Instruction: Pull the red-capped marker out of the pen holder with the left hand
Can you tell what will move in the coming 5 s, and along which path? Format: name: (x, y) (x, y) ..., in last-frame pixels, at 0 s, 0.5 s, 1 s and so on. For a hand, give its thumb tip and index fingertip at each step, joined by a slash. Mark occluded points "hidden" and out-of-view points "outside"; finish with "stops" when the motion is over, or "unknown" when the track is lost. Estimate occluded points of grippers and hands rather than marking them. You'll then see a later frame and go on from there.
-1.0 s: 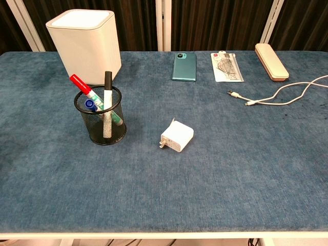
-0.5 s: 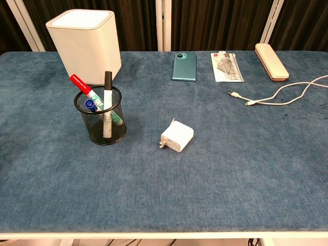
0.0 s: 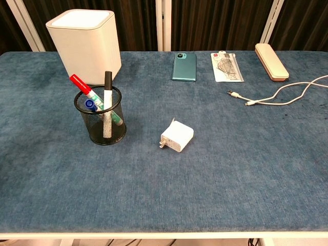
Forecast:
red-capped marker: (96, 100) (96, 100) (96, 100) (96, 100) (96, 100) (97, 100) (96, 98) (90, 84) (66, 49) (48, 46) (46, 77)
five-fingered robot hand: outside (23, 65)/(55, 17) (64, 84)/(87, 54) (74, 92)/(90, 73) (79, 90)/(90, 77) (81, 89)/(85, 81) (81, 86)/(84, 80) (74, 73)/(79, 65) (41, 33)/(47, 26) (23, 32)/(28, 25) (28, 61)/(37, 47)

